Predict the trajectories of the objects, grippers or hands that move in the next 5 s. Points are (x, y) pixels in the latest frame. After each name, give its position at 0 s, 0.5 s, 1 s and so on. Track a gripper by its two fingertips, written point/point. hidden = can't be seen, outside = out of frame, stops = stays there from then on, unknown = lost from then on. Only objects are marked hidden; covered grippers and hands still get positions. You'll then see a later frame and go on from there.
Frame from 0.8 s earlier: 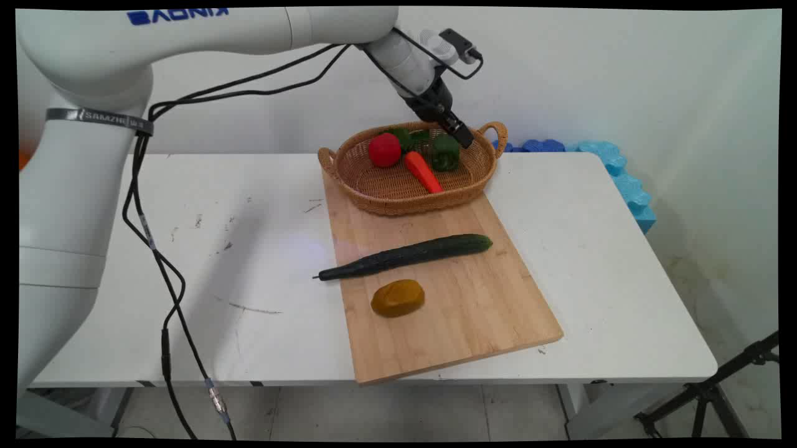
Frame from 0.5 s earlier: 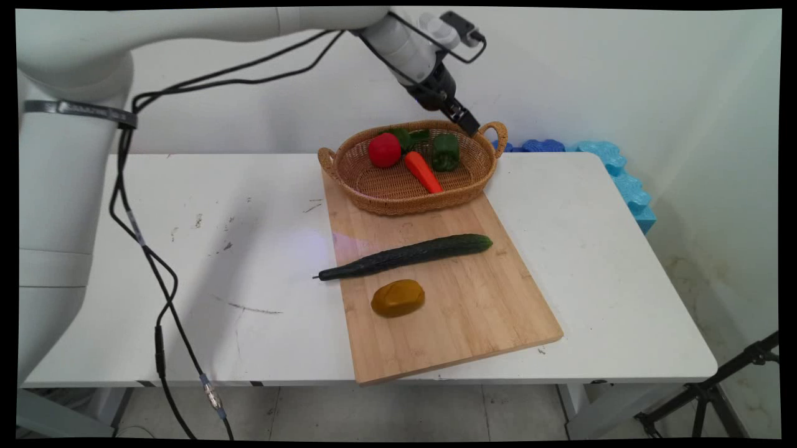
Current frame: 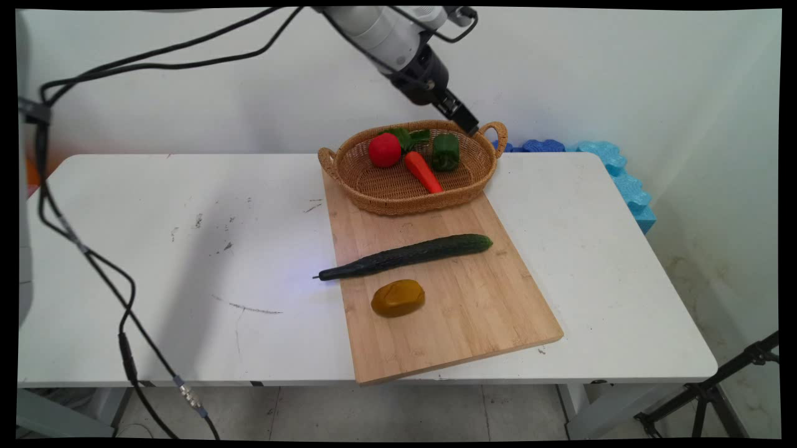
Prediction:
long dark green cucumber: (408, 255) (408, 255) (408, 255) (408, 255) (408, 255) (411, 253) (411, 219) (405, 161) (395, 119) (386, 122) (387, 135)
black robot gripper: (472, 134)/(468, 121) (443, 184)/(439, 167) (425, 229)/(421, 210) (417, 253)/(412, 233) (415, 263)/(410, 243) (415, 260)/(411, 246) (409, 223)/(406, 211) (402, 163)/(399, 152) (396, 119)/(393, 110) (394, 123)/(392, 113) (397, 136)/(394, 126)

